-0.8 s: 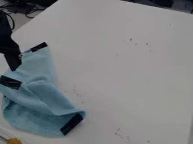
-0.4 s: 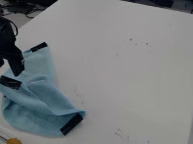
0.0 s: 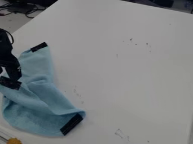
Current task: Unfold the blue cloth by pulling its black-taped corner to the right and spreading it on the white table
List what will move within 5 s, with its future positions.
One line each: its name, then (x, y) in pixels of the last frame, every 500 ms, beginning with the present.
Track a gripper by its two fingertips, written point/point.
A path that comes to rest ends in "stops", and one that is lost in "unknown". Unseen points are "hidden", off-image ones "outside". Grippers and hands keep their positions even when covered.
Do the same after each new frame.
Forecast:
blue cloth with black tape: (36, 98) (35, 98) (35, 98) (35, 98) (35, 98) (35, 98) (34, 98) (34, 97) (37, 97) (44, 93) (61, 89)
black robot gripper: (14, 82)/(0, 73) (9, 80)/(0, 72) (5, 79)/(0, 70) (3, 75)/(0, 66) (9, 81)/(0, 73) (9, 94)/(0, 86) (9, 100)/(1, 94) (7, 97)/(3, 94) (12, 75)/(8, 72) (43, 54)/(39, 51) (81, 58)/(77, 54)

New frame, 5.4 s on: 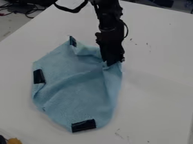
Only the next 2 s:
blue cloth with black tape: (77, 85) (78, 86) (80, 86) (90, 84) (97, 83)
black robot gripper: (109, 66)/(105, 62) (114, 69)/(108, 62) (121, 71)/(114, 62) (132, 71)/(125, 61) (137, 66)/(128, 52)

